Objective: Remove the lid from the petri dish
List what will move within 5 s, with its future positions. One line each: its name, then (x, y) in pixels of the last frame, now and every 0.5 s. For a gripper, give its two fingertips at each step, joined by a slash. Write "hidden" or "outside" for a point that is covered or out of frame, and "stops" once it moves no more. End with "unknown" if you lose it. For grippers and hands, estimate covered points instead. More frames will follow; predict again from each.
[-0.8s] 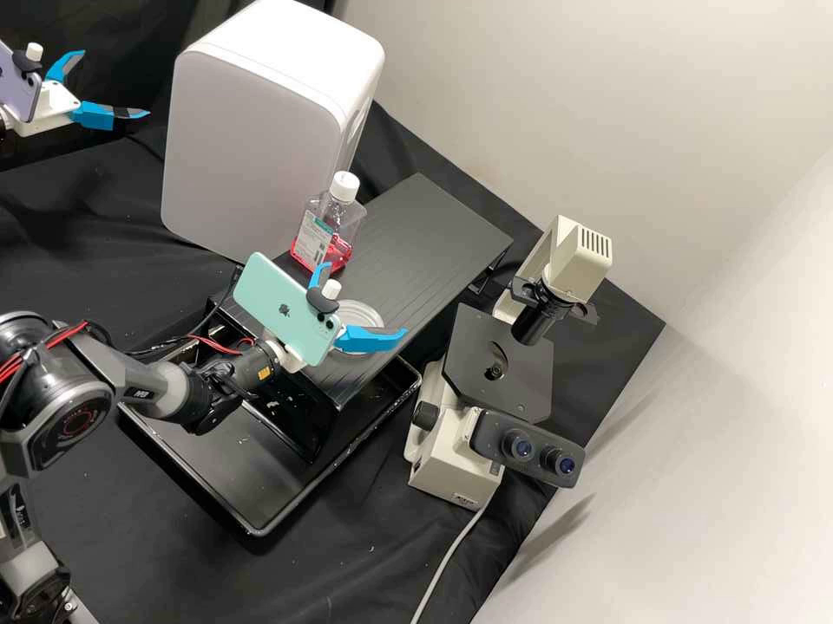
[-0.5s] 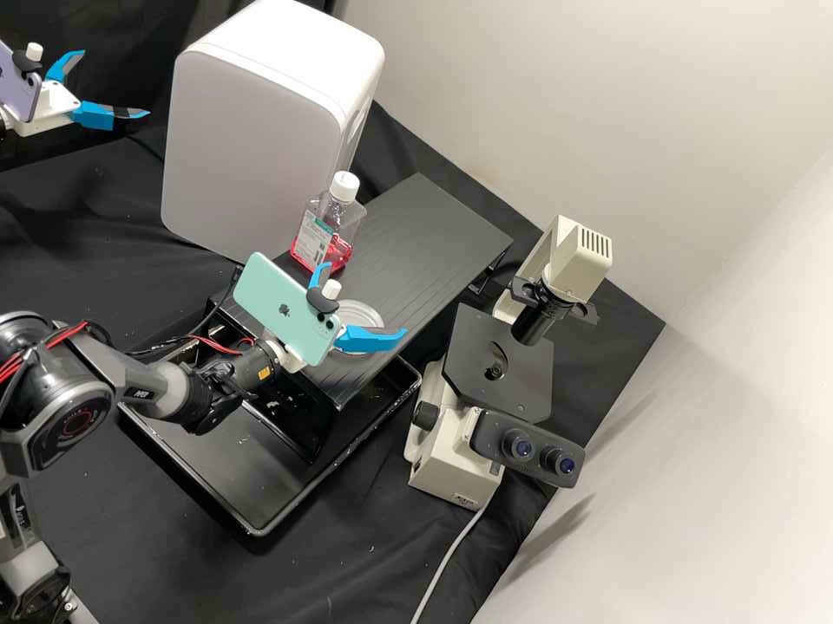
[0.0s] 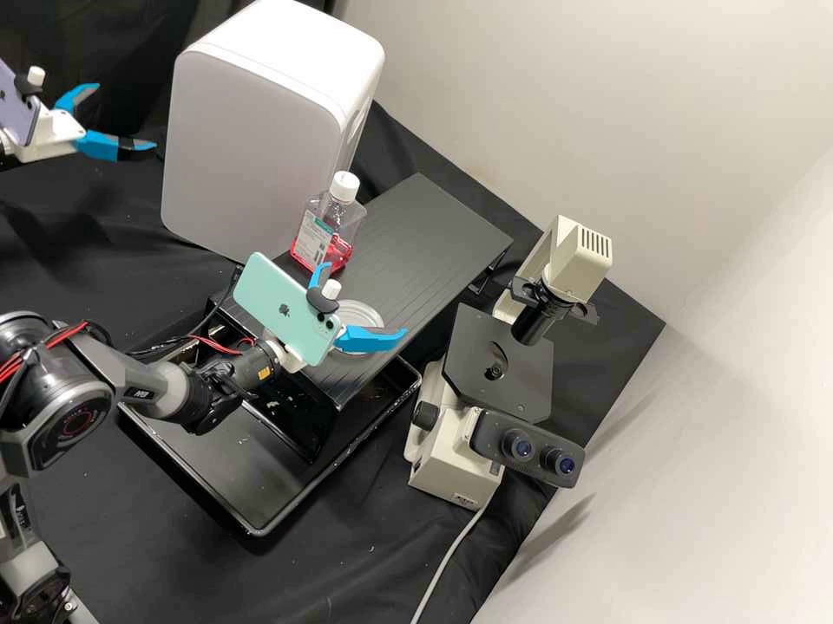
robot's left gripper: (149, 156)/(97, 100) (138, 187)/(102, 123) (131, 223)/(110, 155) (133, 250)/(121, 181) (139, 272)/(133, 201) (122, 313)/(131, 232) (110, 333)/(129, 249) (110, 333)/(128, 263) stops

